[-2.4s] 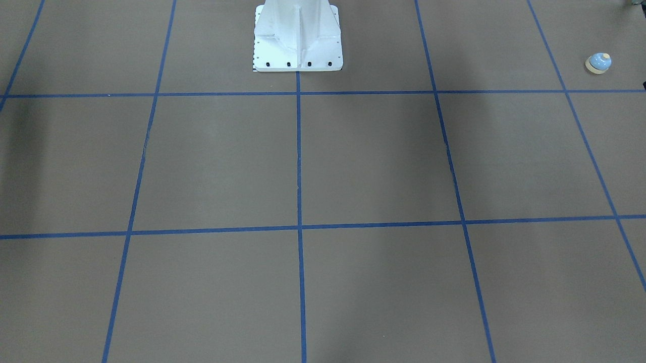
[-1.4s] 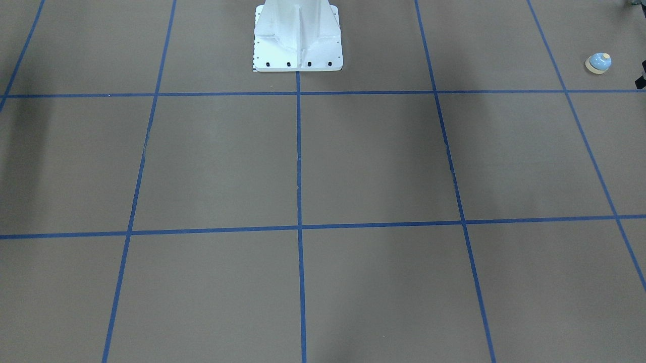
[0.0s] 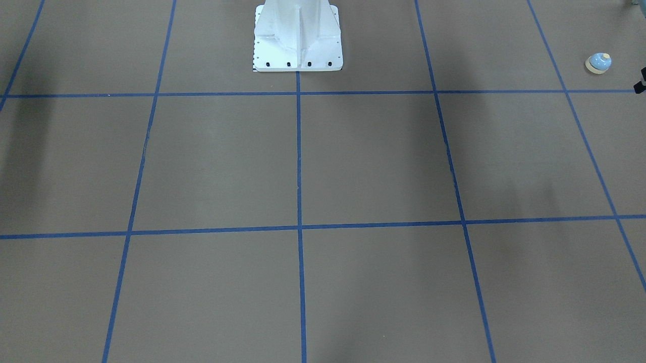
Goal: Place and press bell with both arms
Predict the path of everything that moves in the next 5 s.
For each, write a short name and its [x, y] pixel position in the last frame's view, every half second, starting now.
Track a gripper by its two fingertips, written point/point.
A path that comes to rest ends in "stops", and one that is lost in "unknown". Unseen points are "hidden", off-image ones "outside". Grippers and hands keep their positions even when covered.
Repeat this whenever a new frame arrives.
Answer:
small blue bell: [599, 64] [599, 64] [599, 64] [599, 64] [599, 64] [599, 64] [599, 64] [599, 64] [594, 64] [582, 66] [569, 67]
robot's left gripper: outside/[631, 91] outside/[623, 87] [632, 64]/[606, 64] [618, 63]/[591, 62] [617, 66]/[591, 66] [612, 67]/[587, 66] [610, 66]/[585, 65] [610, 66]/[586, 65] [604, 68]/[586, 67] [588, 73]/[571, 71] [562, 78]/[543, 77]

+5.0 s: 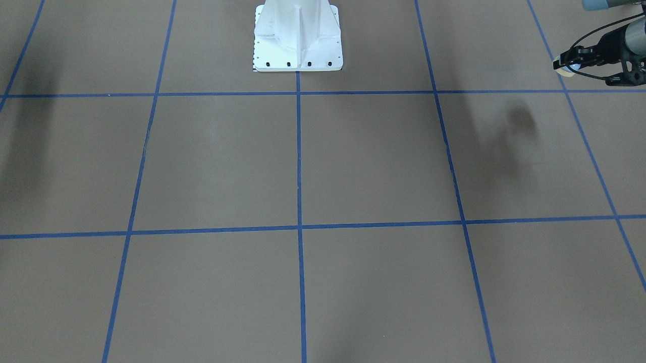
small blue bell: [568, 68] hidden hidden hidden hidden hidden hidden hidden hidden hidden [299, 172]
robot's left gripper: [560, 80]/[540, 79] [487, 112]/[464, 113] [374, 145]/[348, 150] [327, 171]/[303, 176] [317, 170]/[293, 174] [313, 170]/[289, 173] [312, 169]/[286, 173] [313, 169]/[279, 173] [331, 169]/[295, 172] [407, 155]/[374, 157] [475, 145]/[444, 146]
robot's right gripper: outside outside outside outside outside outside outside [4, 135]/outside [68, 160]/[26, 174] [193, 167]/[160, 171] [268, 165]/[268, 165]

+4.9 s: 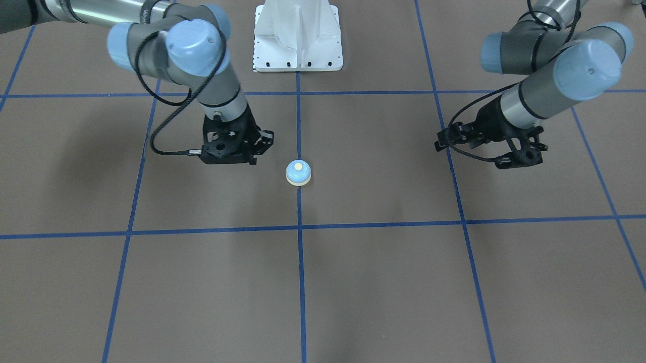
robot's left gripper: [465, 147]/[434, 149] [489, 141]/[458, 142] [490, 141]/[459, 141] [490, 140]/[459, 140] [489, 139]/[458, 139] [492, 140]/[460, 139] [539, 141]/[506, 135] [608, 130]/[574, 120] outside/[630, 116] outside/[639, 109] outside
robot's right gripper: [255, 163]/[250, 163] [304, 168]/[304, 168] [301, 168]/[301, 168] [302, 171]/[302, 171] [289, 167]/[289, 167] [217, 159]/[217, 159] [72, 155]/[72, 155] outside outside outside outside

